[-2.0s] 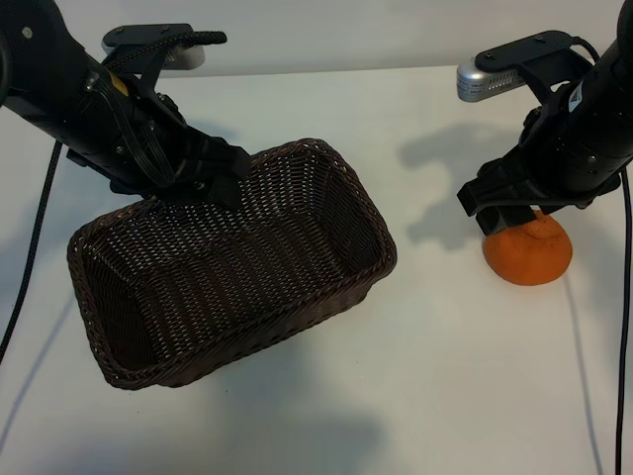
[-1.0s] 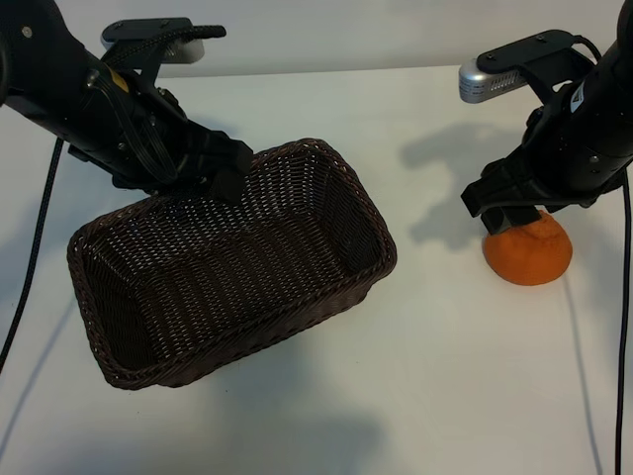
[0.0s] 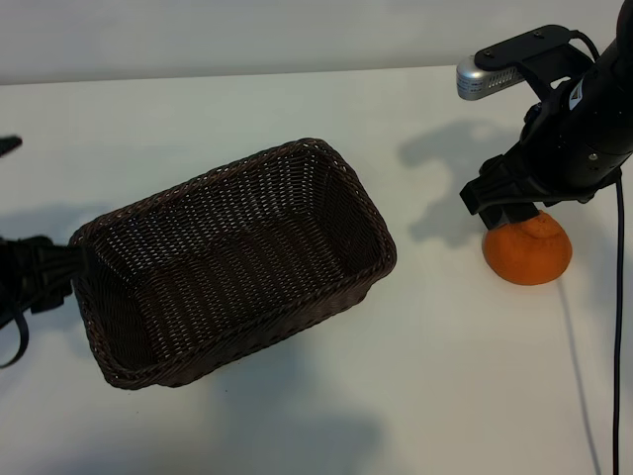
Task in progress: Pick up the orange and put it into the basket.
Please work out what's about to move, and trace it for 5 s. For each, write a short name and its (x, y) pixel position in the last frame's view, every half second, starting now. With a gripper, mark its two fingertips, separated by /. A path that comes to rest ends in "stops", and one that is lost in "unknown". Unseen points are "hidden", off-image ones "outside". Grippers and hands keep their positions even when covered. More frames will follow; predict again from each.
dark brown wicker basket: (232, 263) (232, 263) (233, 263) (237, 261) (244, 259) (253, 255) (248, 246) (243, 197) (268, 170) (299, 179) (331, 189)
robot's left gripper: (10, 292)/(66, 280) (48, 307)/(101, 288) (101, 324)/(149, 306) (110, 341)/(158, 324) (119, 343)/(156, 331) (131, 335)/(152, 327) (126, 299)/(139, 294) (116, 263)/(129, 257) (137, 190)/(151, 188) (209, 195)/(221, 193) (219, 203)/(231, 202)

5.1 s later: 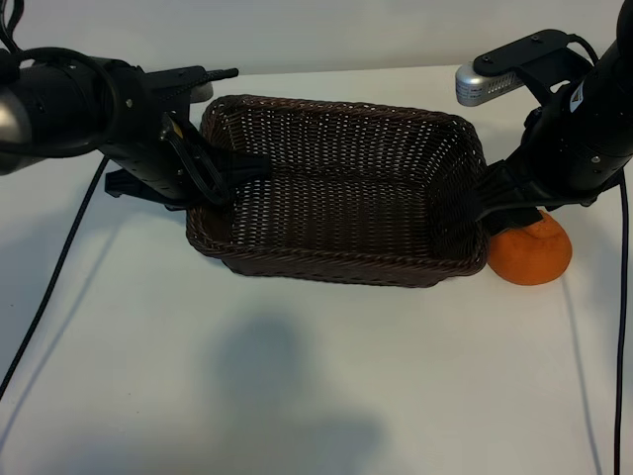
robot's left gripper: (223, 205)/(235, 204) (229, 218)/(241, 216) (230, 215)/(241, 213) (226, 220)/(239, 217) (178, 222)/(233, 217) (127, 151)/(188, 152) outside/(2, 109) outside outside outside outside

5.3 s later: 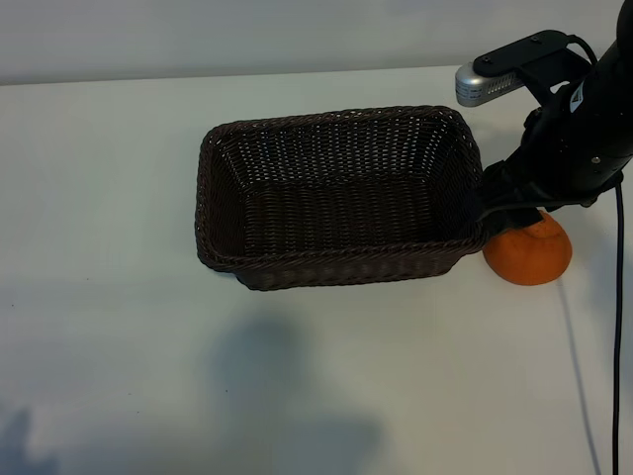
orange: (527, 248) (527, 248) (527, 248) (527, 248) (527, 248) (528, 248) (534, 216) (520, 174) (471, 180) (422, 185) (390, 192)
robot's right gripper: (493, 225)/(540, 205) (505, 204)/(556, 187) (546, 194)/(599, 182) (530, 225)/(579, 215) (516, 241)/(563, 231) (515, 252)/(544, 246) (535, 228)/(542, 227) (549, 137)/(558, 136) (474, 134)/(482, 132) (397, 165)/(404, 162) (381, 179)/(408, 169)

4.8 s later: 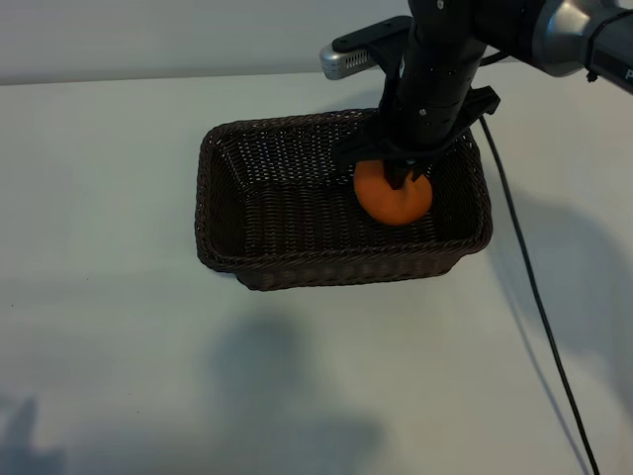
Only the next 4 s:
orange: (393, 189) (386, 196) (379, 204) stops
robot's right gripper: (393, 180)/(402, 176) (371, 182)/(416, 165) (415, 115)/(461, 99) (575, 59)/(626, 54) outside outside outside outside outside

